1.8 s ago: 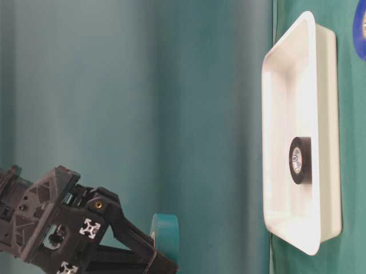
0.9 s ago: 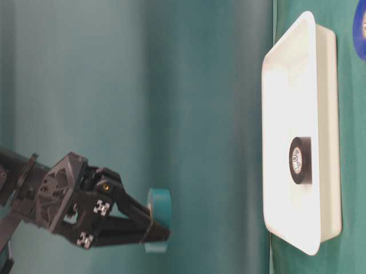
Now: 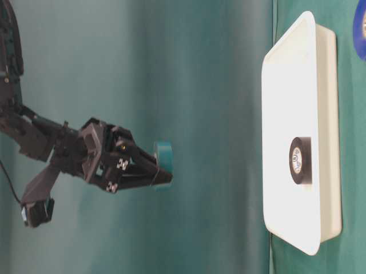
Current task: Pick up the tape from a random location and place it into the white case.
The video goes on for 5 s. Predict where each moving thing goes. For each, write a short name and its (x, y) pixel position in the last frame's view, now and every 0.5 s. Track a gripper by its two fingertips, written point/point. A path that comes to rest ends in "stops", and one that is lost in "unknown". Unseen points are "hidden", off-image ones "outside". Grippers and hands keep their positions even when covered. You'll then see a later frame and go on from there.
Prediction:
green tape roll: (164, 166) (169, 129) (171, 115) (193, 113) (237, 107) (278, 102) (287, 103) (299, 103) stops
right gripper: (173, 176)/(170, 181) (179, 138)/(177, 142) (182, 123)/(179, 127) (204, 121)/(201, 125) (250, 116)/(246, 120) (294, 110)/(290, 114) (303, 111)/(299, 115) (305, 113)/(299, 114) (301, 115)/(294, 113) (243, 110)/(235, 104) (185, 106)/(177, 94)

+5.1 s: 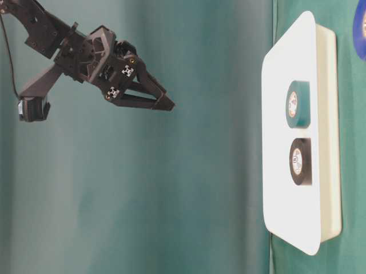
right gripper: (174, 106)/(166, 92) (176, 120)/(170, 122) (178, 128)/(171, 134) (160, 109)/(152, 116) (150, 100)/(142, 107) outside outside outside outside outside outside

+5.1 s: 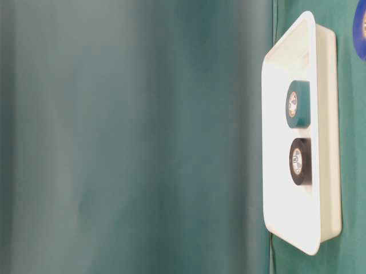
left gripper: outside outside outside (29, 241)/(14, 273) (28, 200)/(12, 273) (39, 183)/(22, 273) (77, 179)/(54, 273) (115, 175)/(87, 273) (174, 176)/(147, 273) (247, 180)/(228, 273) (320, 184)/(308, 273)

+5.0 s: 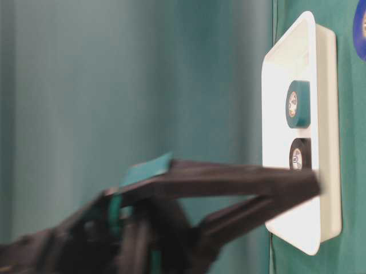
red tape roll: hidden hidden hidden hidden hidden hidden hidden hidden (220, 247) (17, 261) (3, 264)
left gripper: (321, 184)/(309, 273) (365, 163)/(364, 273) (365, 171)/(365, 273) outside outside outside outside outside (337, 200)/(349, 254) outside outside

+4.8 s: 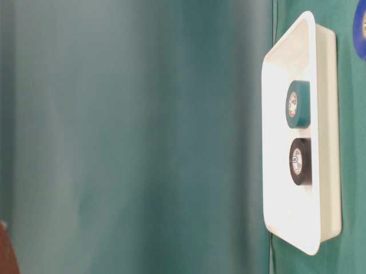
red tape roll: (3, 264) (3, 264) (3, 263) (38, 178) (66, 175) (94, 173) (118, 171) (128, 176) (158, 181) (223, 188) (270, 198)
left gripper: outside outside outside outside outside outside (123, 170)/(122, 175) (132, 174)/(131, 179) (162, 179)/(161, 183) (227, 187)/(225, 190) (273, 196)/(272, 200)

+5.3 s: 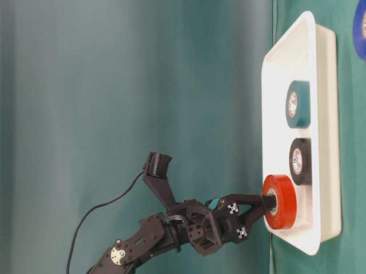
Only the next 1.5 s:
red tape roll: (280, 202) (286, 202) (292, 202) (297, 201)
left gripper: (283, 200)/(282, 203) (282, 198)/(281, 199) (281, 196)/(279, 194) (281, 195)/(278, 190)

